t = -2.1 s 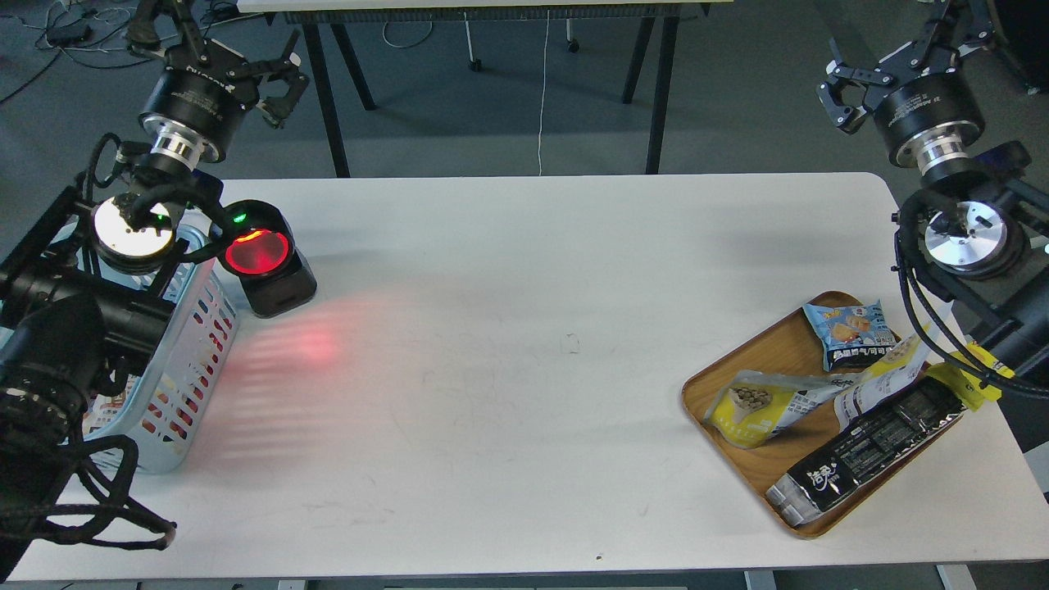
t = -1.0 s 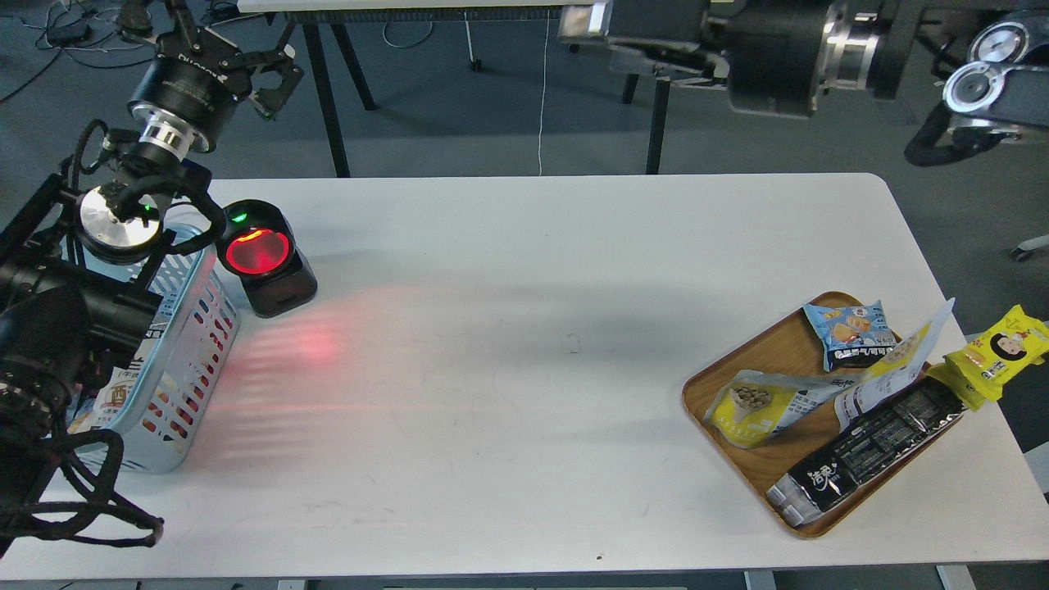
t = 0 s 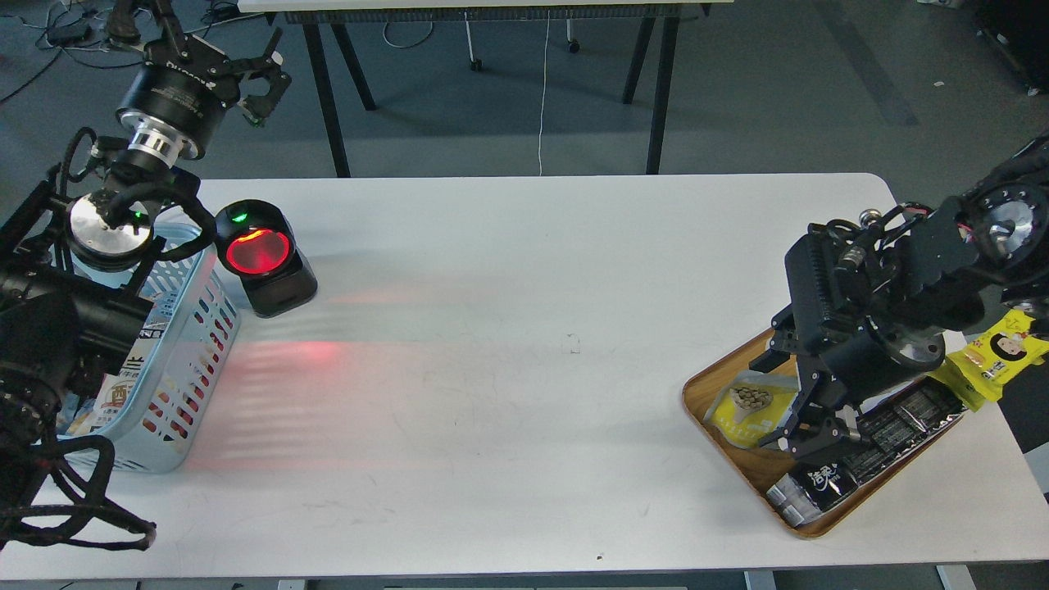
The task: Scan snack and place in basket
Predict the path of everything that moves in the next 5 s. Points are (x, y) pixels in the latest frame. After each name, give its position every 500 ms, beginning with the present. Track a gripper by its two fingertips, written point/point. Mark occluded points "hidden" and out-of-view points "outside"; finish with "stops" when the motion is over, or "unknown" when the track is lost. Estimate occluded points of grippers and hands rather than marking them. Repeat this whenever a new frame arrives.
yellow and white snack pouch: (767, 405) (765, 405) (749, 397) (683, 320) (531, 277) (507, 254) (506, 268) (513, 285) (519, 300) stops
robot's left gripper: outside/(289, 38) outside/(276, 37) outside/(277, 39) outside/(274, 36) outside/(279, 40) outside/(281, 41) outside/(280, 42) outside/(279, 42) outside/(284, 39) outside/(330, 30) outside
robot's right gripper: (756, 435)/(750, 369) (769, 405)/(767, 375) (765, 385)/(765, 385) (679, 277)/(679, 277) (530, 260)/(530, 260) (522, 236)/(522, 236) (522, 250)/(522, 247) (518, 266)/(521, 254) (452, 268)/(462, 222) (625, 64)/(673, 41) (841, 26)/(846, 84)

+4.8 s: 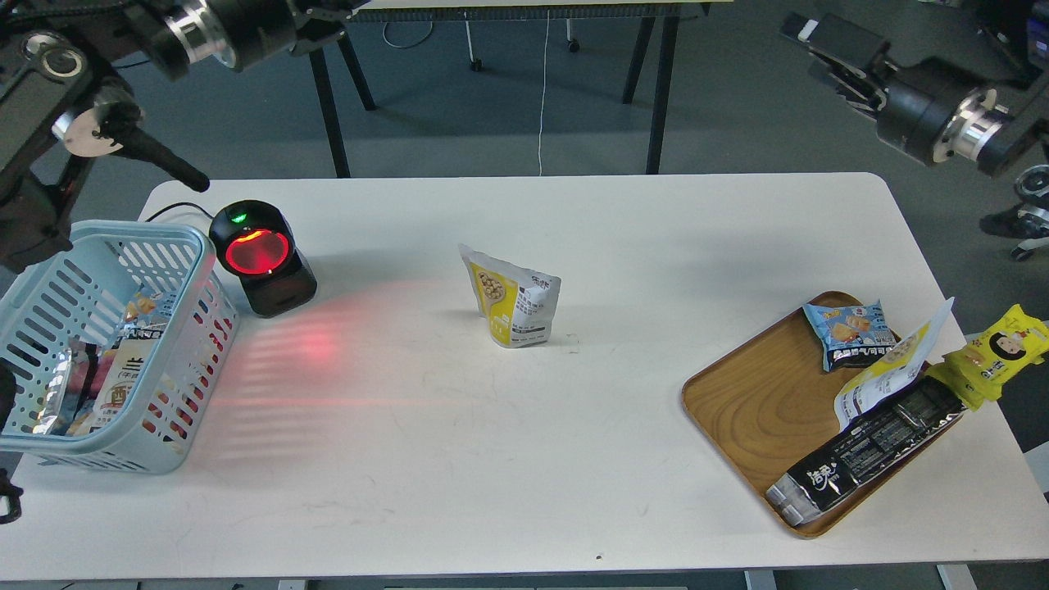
yellow and white snack pouch: (515, 300) (515, 300) (515, 300) (516, 301) (517, 302) (502, 294) (446, 282) (352, 288) (329, 292) (332, 294) (324, 291)
robot's left gripper: outside (553, 146)/(502, 100) (526, 303)/(504, 240) (521, 276)/(504, 237) (511, 273)/(508, 267) (509, 270)/(509, 270) (424, 252)/(424, 252) (325, 263)/(325, 263) (305, 260)/(305, 260) stops
robot's right gripper: (792, 19)/(816, 61) (968, 24)/(911, 94) (994, 14)/(906, 67) (994, 3)/(905, 56) outside/(905, 53) outside/(907, 50) outside/(905, 40) outside/(904, 29) outside/(897, 28) outside/(899, 21) outside/(900, 18)

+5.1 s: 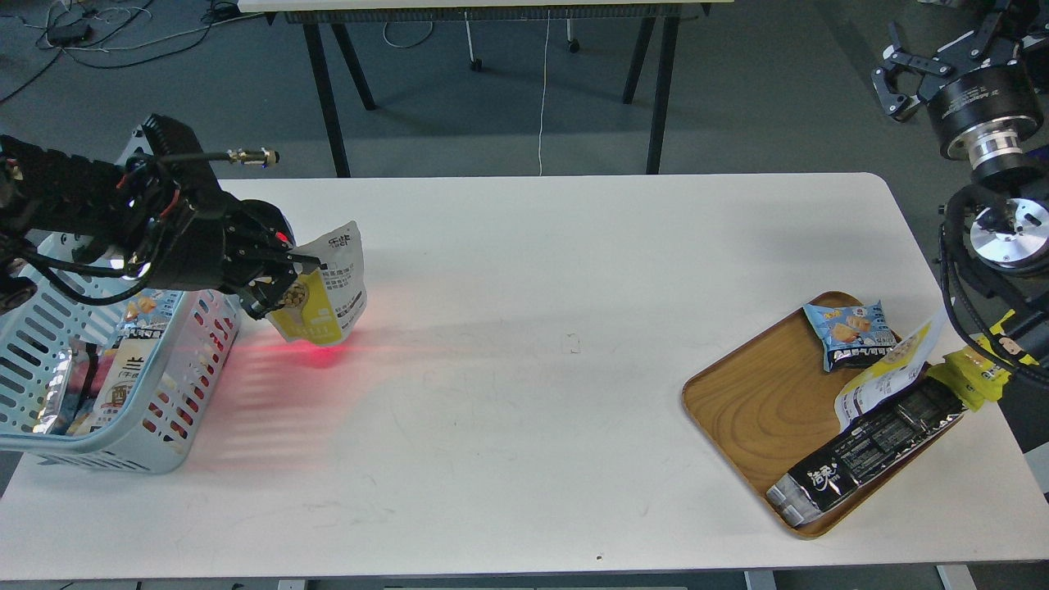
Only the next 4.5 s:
yellow and white snack pouch: (320, 288) (307, 267) (324, 285) (359, 305) (356, 298) (291, 225) (184, 136) (63, 225) (103, 280) (100, 285)
robot's left gripper: (306, 258)/(306, 257) (295, 238)/(295, 238) (308, 254)/(308, 254) (342, 275)/(341, 275) (338, 266)/(338, 265) (318, 214)/(318, 213) (133, 94)/(131, 93) (27, 199)/(24, 198) (115, 223)/(44, 181) outside
robot's right gripper: outside/(899, 16) outside/(899, 13) outside/(900, 11) outside/(903, 8) outside/(898, 9) outside outside outside outside outside

